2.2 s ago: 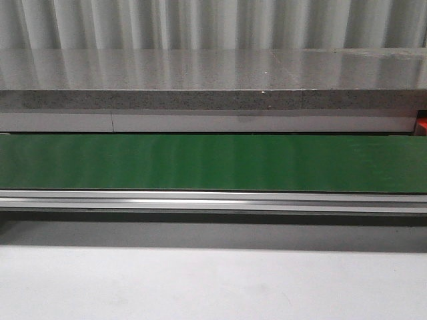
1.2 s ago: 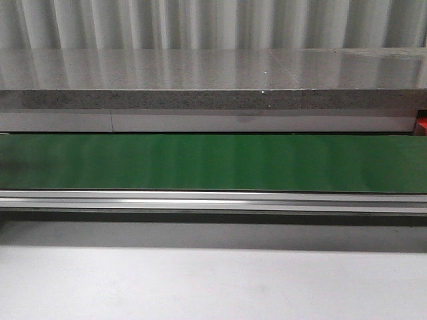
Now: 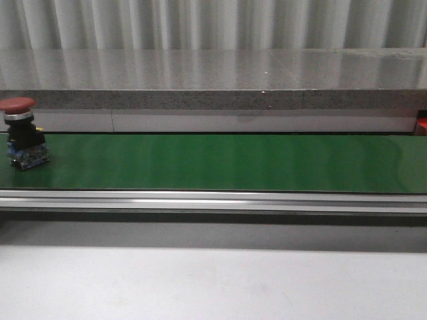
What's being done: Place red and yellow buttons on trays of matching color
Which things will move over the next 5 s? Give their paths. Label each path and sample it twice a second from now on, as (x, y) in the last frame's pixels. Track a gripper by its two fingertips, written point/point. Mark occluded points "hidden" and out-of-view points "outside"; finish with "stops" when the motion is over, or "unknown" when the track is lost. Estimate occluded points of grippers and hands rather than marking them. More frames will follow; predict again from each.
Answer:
red mushroom push button: (25, 133) (49, 133) (72, 133) (97, 134) (123, 134) (151, 134) (178, 134) (204, 135) (228, 135) (253, 135) (280, 135)

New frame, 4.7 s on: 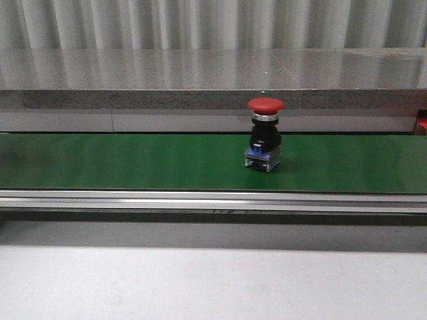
red mushroom push button: (265, 135) (291, 135) (317, 135) (345, 135) (373, 135) (401, 135) (422, 136) hidden hidden hidden hidden
yellow mushroom push button: hidden (1, 136) (15, 133) (39, 133) (64, 133) (90, 133) (115, 134) (143, 134) (168, 134) (194, 134) (219, 134)
robot's right gripper: outside outside outside outside outside outside outside (424, 115)/outside outside outside outside

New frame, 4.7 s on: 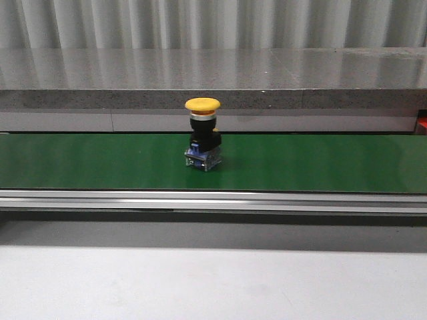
yellow mushroom push button: (204, 134) (229, 134) (255, 135) (280, 135) (308, 135) (336, 135) (370, 128) (415, 99) hidden hidden hidden
robot's right gripper: outside outside outside outside outside (363, 103)/(398, 98) (350, 120)/(370, 117) outside outside outside outside

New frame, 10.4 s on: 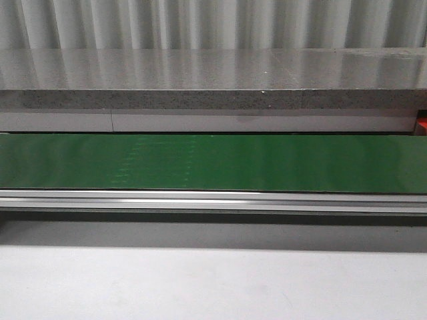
red mushroom push button: hidden hidden hidden hidden hidden hidden (1, 147) (7, 135) (28, 135) (55, 135) (80, 135)

